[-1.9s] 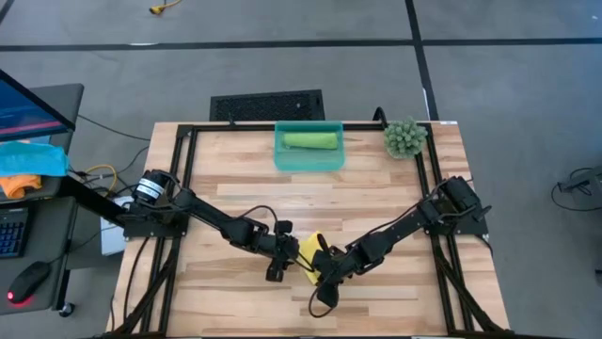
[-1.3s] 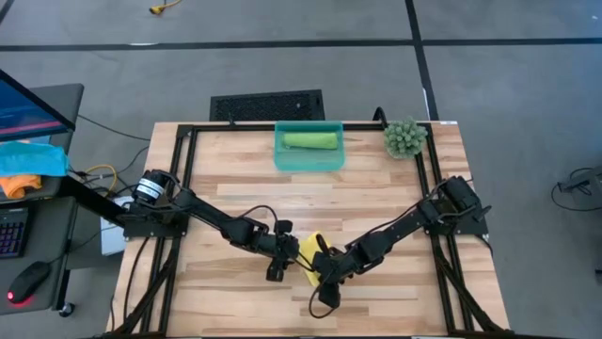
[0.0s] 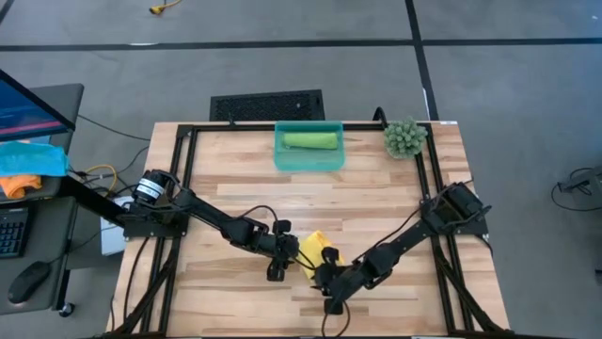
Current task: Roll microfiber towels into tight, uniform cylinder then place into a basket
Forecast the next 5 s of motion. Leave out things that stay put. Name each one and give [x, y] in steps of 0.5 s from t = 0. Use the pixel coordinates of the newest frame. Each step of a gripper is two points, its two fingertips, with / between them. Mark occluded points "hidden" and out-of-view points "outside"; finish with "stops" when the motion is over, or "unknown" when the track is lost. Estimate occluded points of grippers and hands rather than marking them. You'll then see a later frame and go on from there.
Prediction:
yellow microfiber towel: [318, 259] [318, 258] [318, 257] [318, 257] [318, 257] [318, 257] [319, 257] [319, 257] [320, 256] [313, 265] [309, 268]
robot's left gripper: [296, 250]/[295, 261] [295, 250]/[295, 261] [291, 253]/[289, 265] [297, 266]/[292, 276] [304, 250]/[299, 260] [298, 243]/[294, 253] [299, 255]/[294, 264] [299, 249]/[296, 259] [297, 245]/[297, 247] [289, 267]/[289, 268] [285, 274]/[286, 275]
robot's right gripper: [311, 288]/[311, 280] [320, 281]/[321, 273] [322, 281]/[323, 273] [323, 282]/[324, 274] [323, 282]/[324, 275] [323, 282]/[324, 275] [323, 282]/[324, 275] [323, 283]/[324, 275] [323, 283]/[324, 275] [324, 291]/[324, 284] [328, 290]/[327, 282]

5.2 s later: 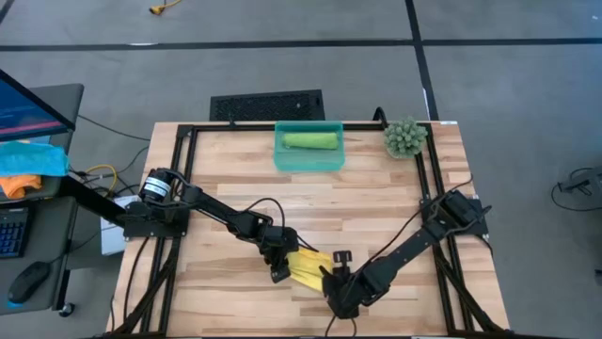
robot's right gripper: [332, 287]/[331, 279] [330, 287]/[330, 279] [322, 295]/[320, 288] [322, 291]/[320, 283] [322, 291]/[319, 276] [325, 287]/[322, 274] [322, 296]/[319, 283] [321, 294]/[318, 281] [322, 288]/[320, 276] [319, 277]/[319, 273] [319, 277]/[319, 275]

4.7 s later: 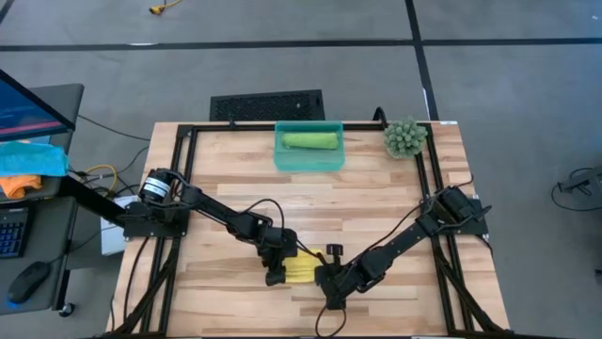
robot's left gripper: [283, 276]/[284, 282] [277, 276]/[277, 283] [278, 279]/[274, 288] [281, 273]/[277, 281] [285, 262]/[282, 270] [284, 259]/[281, 267] [284, 257]/[281, 264] [280, 260]/[280, 261] [279, 271]/[280, 272] [281, 267]/[281, 268] [280, 267]/[281, 267]
robot's right gripper: [319, 276]/[319, 275] [319, 276]/[319, 275] [319, 276]/[319, 275] [313, 274]/[313, 273] [313, 275]/[313, 274] [313, 277]/[313, 275] [313, 277]/[313, 276] [314, 280]/[314, 278] [313, 295]/[313, 294] [312, 294]/[312, 291] [319, 298]/[318, 287]

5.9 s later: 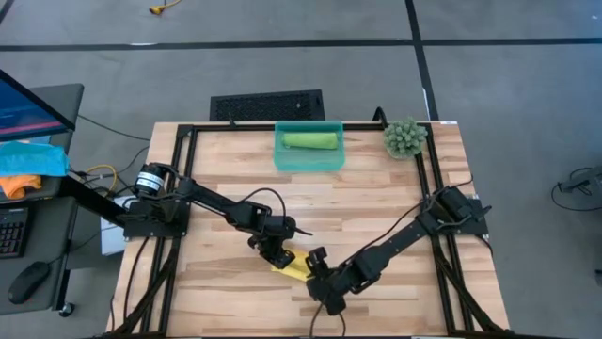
robot's left gripper: [280, 267]/[280, 267] [279, 267]/[280, 267] [279, 267]/[279, 267] [278, 267]/[279, 267] [279, 267]/[279, 267] [278, 265]/[280, 268] [273, 266]/[274, 274] [266, 252]/[266, 263] [282, 268]/[279, 279] [282, 262]/[280, 273] [284, 269]/[281, 280]
robot's right gripper: [311, 287]/[307, 277] [305, 290]/[302, 281] [306, 289]/[303, 282] [303, 287]/[301, 279] [305, 273]/[303, 266] stops

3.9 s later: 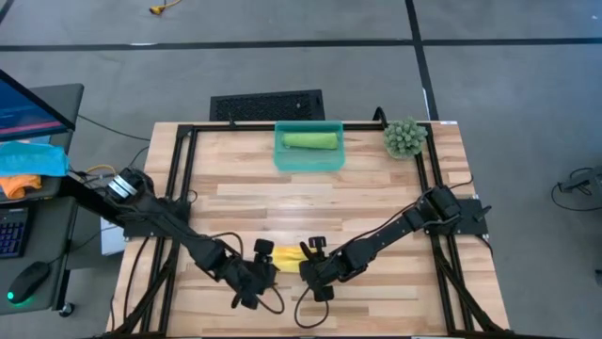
robot's left gripper: [280, 271]/[277, 283] [283, 262]/[281, 273] [285, 271]/[281, 282] [280, 256]/[278, 266] stops
robot's right gripper: [306, 273]/[305, 266] [306, 273]/[306, 266] [306, 273]/[305, 266] [306, 273]/[305, 266] [306, 274]/[305, 266] [307, 275]/[306, 267] [306, 281]/[304, 267] [310, 285]/[307, 274] [309, 272]/[307, 262] stops

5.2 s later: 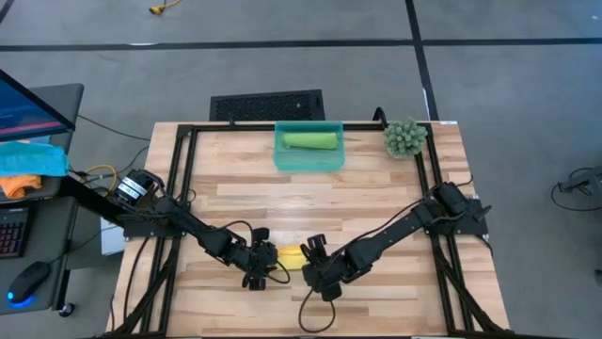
yellow microfiber towel: [293, 257] [292, 257] [292, 256] [289, 254] [287, 252] [286, 252] [285, 253] [285, 253] [284, 254] [282, 268] [282, 269]
robot's left gripper: [276, 257]/[275, 268] [275, 258]/[275, 268] [274, 257]/[274, 268] [274, 258]/[273, 268] [268, 256]/[266, 266] [271, 262]/[269, 272] [273, 256]/[271, 266] [274, 254]/[272, 264] [271, 248]/[271, 257] [270, 267]/[270, 268] [261, 268]/[262, 269]
robot's right gripper: [310, 273]/[306, 260] [307, 273]/[303, 259] [308, 268]/[305, 255] [303, 256]/[303, 253] [303, 257]/[303, 256] [301, 261]/[301, 260] [301, 261]/[301, 260] [301, 262]/[301, 261] [299, 268]/[299, 267] [297, 281]/[297, 280] [295, 283]/[295, 282]

